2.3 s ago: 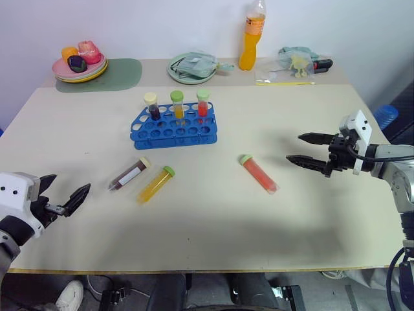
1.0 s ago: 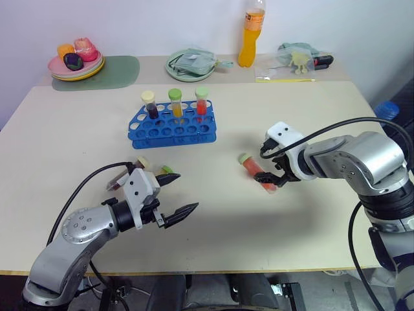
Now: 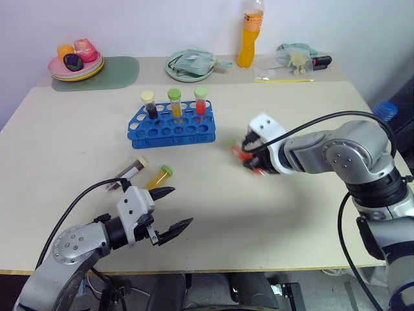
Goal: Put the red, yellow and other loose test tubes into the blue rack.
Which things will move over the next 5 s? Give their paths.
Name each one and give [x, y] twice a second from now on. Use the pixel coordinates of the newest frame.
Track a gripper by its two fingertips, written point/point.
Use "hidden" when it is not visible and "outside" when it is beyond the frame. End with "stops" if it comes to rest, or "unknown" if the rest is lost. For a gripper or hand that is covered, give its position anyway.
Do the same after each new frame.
red test tube with light green cap: [248, 157] [194, 103] [193, 106] [195, 109] [195, 110] [195, 111] [197, 112] [199, 118] [199, 122] stops
left gripper: [175, 189]/[193, 218] [131, 158]/[159, 171] [121, 150]/[152, 160] [123, 150]/[154, 160] [125, 149]/[156, 160] [125, 149]/[156, 160] [126, 150]/[156, 161] [123, 153]/[154, 164] [121, 148]/[152, 162] [131, 162]/[155, 172] [137, 171]/[160, 180]
right gripper: [245, 165]/[254, 154] [188, 111]/[202, 106] [187, 110]/[200, 107] [189, 113]/[202, 109] [189, 113]/[201, 110] [190, 114]/[202, 110] [191, 116]/[204, 112] [187, 118]/[208, 110] [201, 106]/[223, 93] [218, 181]/[221, 154] [211, 189]/[212, 161]

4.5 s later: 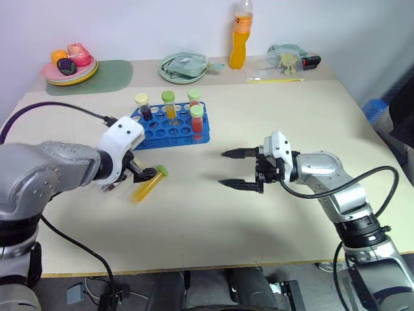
red test tube with light green cap: [197, 122] [199, 122] [200, 122] [201, 122] [202, 122] [207, 122] stops
yellow test tube with green cap: [149, 185] [151, 184] [152, 179] [153, 154] [155, 130] [171, 114] [177, 110] [178, 111] [180, 111] [179, 111] [179, 115]
left gripper: [131, 162]/[155, 172] [137, 171]/[160, 180] [139, 176]/[162, 184] [143, 155]/[162, 159] [146, 133]/[161, 135] [163, 115]/[177, 115] [169, 111]/[184, 111] [171, 112]/[185, 112] [173, 113]/[188, 113] stops
right gripper: [218, 181]/[221, 154] [211, 189]/[212, 161] [205, 194]/[205, 165] [203, 183]/[207, 154] [201, 172]/[208, 144] [198, 161]/[209, 138] [200, 159]/[211, 136] stops

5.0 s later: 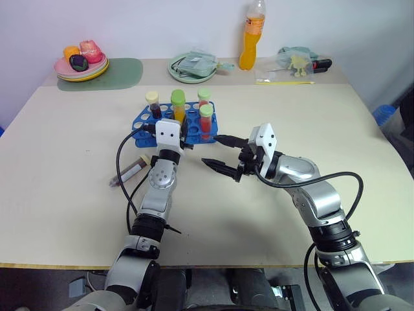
yellow test tube with green cap: [179, 115] [180, 121] [178, 124] [178, 124] [180, 124] [182, 123] [180, 123] [180, 123] [180, 123] [178, 123] [182, 123]
dark brown test tube with cream cap: [129, 172] [129, 172] [128, 172] [128, 172] [127, 150] [125, 113] [134, 106] [147, 111] [153, 118] [151, 122] [155, 122]
left gripper: [171, 115]/[186, 115] [132, 133]/[157, 136] [116, 154]/[142, 163] [118, 167]/[135, 178] [120, 149]/[133, 158] [122, 113]/[134, 121] [127, 106]/[142, 107] [140, 111]/[155, 110] [145, 115]/[162, 116] [110, 133]/[138, 139] [71, 166]/[105, 176]
right gripper: [201, 159]/[213, 137] [203, 159]/[215, 137] [201, 161]/[212, 138] [201, 164]/[210, 141] [203, 164]/[213, 141] [204, 160]/[216, 138] [198, 154]/[210, 132] [199, 152]/[212, 131] [200, 152]/[213, 131] [219, 150]/[231, 129] [254, 143]/[268, 124]

